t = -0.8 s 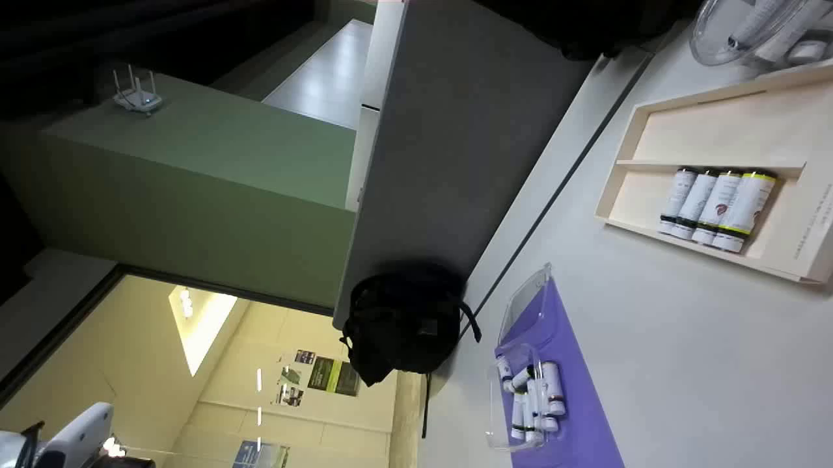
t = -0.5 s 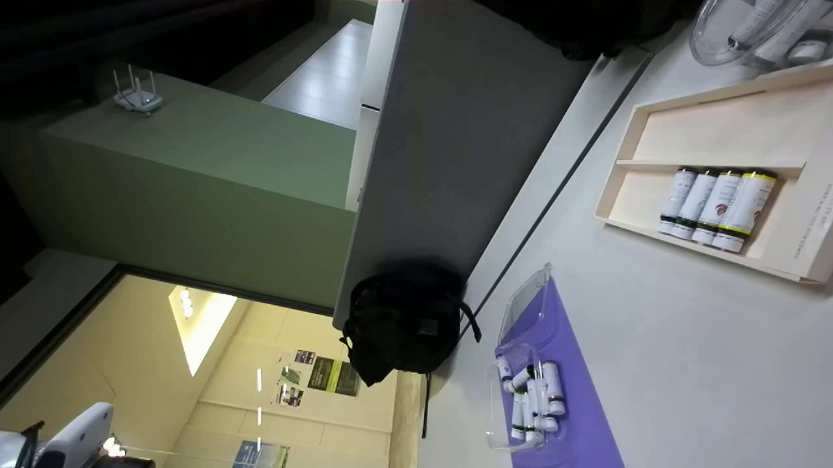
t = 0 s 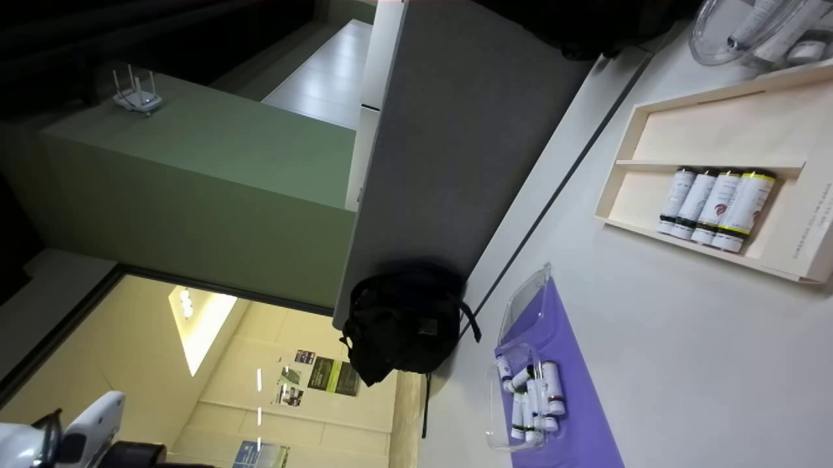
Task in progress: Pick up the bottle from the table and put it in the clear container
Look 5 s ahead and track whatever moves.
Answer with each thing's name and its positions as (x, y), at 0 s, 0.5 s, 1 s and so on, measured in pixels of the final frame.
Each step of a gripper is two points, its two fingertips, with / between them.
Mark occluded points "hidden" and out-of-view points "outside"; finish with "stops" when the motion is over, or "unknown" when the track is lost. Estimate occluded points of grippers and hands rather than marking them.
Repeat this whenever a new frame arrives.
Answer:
small white bottle with dark band: (504, 371) (504, 371) (504, 371) (504, 371) (504, 371) (504, 371) (504, 371) (504, 371) (504, 371) (503, 373) (480, 379)
gripper: outside (357, 429)/(339, 451) (409, 384)/(394, 416) (433, 356)/(421, 385) (437, 346)/(425, 375) (447, 340)/(434, 368) (483, 354)/(469, 381) (483, 354)/(469, 382) (502, 360)/(486, 387) (508, 367)/(499, 382) (491, 361)/(486, 368)

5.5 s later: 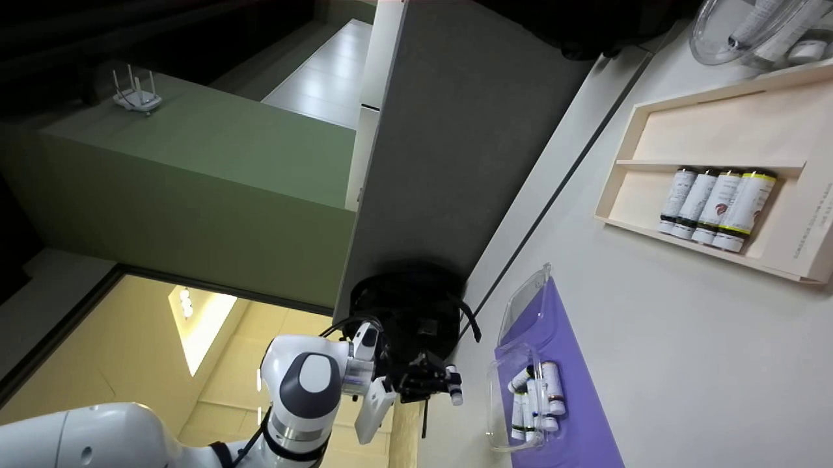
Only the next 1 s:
small white bottle with dark band: (454, 385) (472, 388) (496, 387)
gripper: (457, 378)/(452, 386) (475, 380)/(469, 387) (499, 381)/(493, 387)

